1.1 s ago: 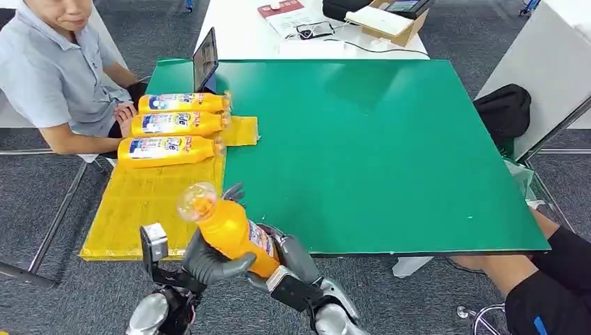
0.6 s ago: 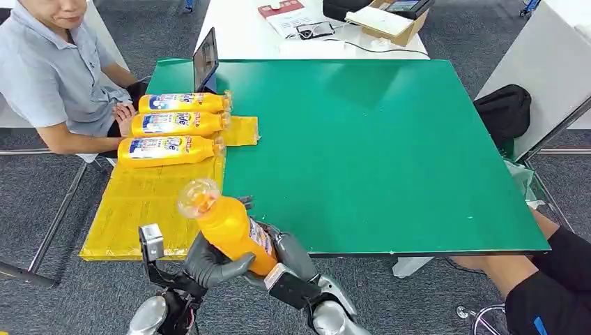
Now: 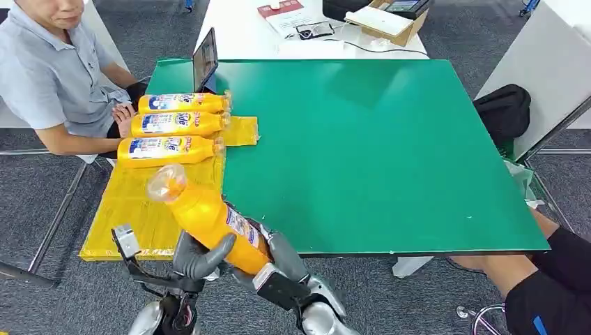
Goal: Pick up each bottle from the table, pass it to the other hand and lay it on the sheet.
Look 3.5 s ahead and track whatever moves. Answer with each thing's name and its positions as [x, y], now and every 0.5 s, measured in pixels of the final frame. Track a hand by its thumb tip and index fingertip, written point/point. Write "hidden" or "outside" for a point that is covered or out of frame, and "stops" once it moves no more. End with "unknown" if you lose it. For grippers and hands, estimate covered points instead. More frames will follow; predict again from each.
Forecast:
orange detergent bottle: [214, 223] [195, 206] [177, 193] [162, 198] [169, 199] stops
left robot hand: [233, 237]/[222, 196] [216, 210]/[180, 188] [187, 210]/[188, 173] [181, 214]/[176, 177] [193, 211]/[184, 159] [211, 184]/[176, 129] [185, 214]/[157, 183] [216, 232]/[163, 183]
right robot hand: [232, 270]/[225, 203] [243, 270]/[270, 201] [304, 231]/[327, 167] [314, 238]/[326, 179] [316, 238]/[330, 186] [317, 236]/[355, 185] [340, 232]/[372, 189] [316, 238]/[350, 195]
human hand on the left: [130, 105]/[134, 115] [130, 105]/[134, 115] [129, 105]/[133, 116] [132, 105]/[136, 115] [134, 107]/[138, 117] [132, 104]/[133, 116] [172, 72]/[181, 61] [188, 84]/[194, 75]
human hand on the right: outside outside [536, 310]/[505, 315] [556, 287]/[521, 292] outside outside outside outside

